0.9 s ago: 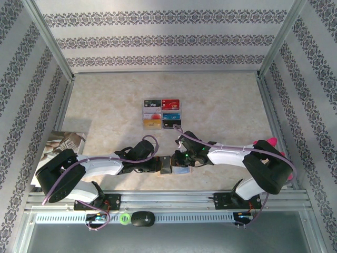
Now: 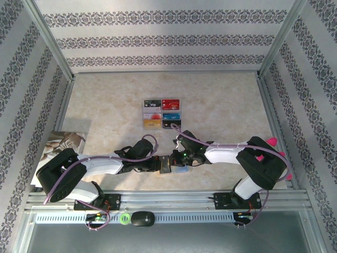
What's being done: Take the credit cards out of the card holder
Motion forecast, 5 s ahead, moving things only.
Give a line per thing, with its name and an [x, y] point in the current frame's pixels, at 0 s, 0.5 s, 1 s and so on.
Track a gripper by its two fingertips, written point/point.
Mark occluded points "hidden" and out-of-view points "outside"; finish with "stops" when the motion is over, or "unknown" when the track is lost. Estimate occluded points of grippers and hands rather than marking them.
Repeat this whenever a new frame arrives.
black credit card: [165, 164] [173, 164] [175, 164] [175, 164] [180, 152] [182, 142] [180, 136] [179, 133] [177, 131] [175, 130] [173, 130]
robot's left gripper: [161, 167]/[161, 167] [160, 166]/[161, 166] [160, 166]/[161, 166] [161, 166]/[161, 166] [158, 163]/[164, 163] [143, 147]/[156, 146] [130, 147]/[145, 145] [126, 147]/[142, 145] [124, 147]/[140, 143] stops
robot's right gripper: [169, 164]/[169, 164] [177, 163]/[177, 163] [180, 163]/[180, 163] [175, 165]/[178, 164] [178, 152]/[179, 152] [179, 136]/[179, 135] [179, 128]/[179, 128] [175, 125]/[175, 125] stops

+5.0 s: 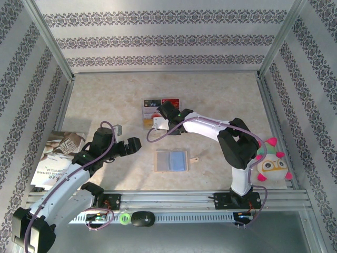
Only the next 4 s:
black credit card: [173, 130] [173, 128] [172, 124] stops
robot's left gripper: [125, 147]/[140, 143] [125, 147]/[140, 143] [125, 146]/[140, 142] [117, 126]/[134, 121] [96, 118]/[115, 116] stops
robot's right gripper: [172, 125]/[172, 124] [172, 123]/[172, 120] [170, 118]/[173, 108] [177, 119]/[195, 111] [194, 112]/[214, 111] [211, 111]/[231, 113] [227, 113]/[247, 117] [222, 115]/[241, 117] [223, 112]/[241, 114]

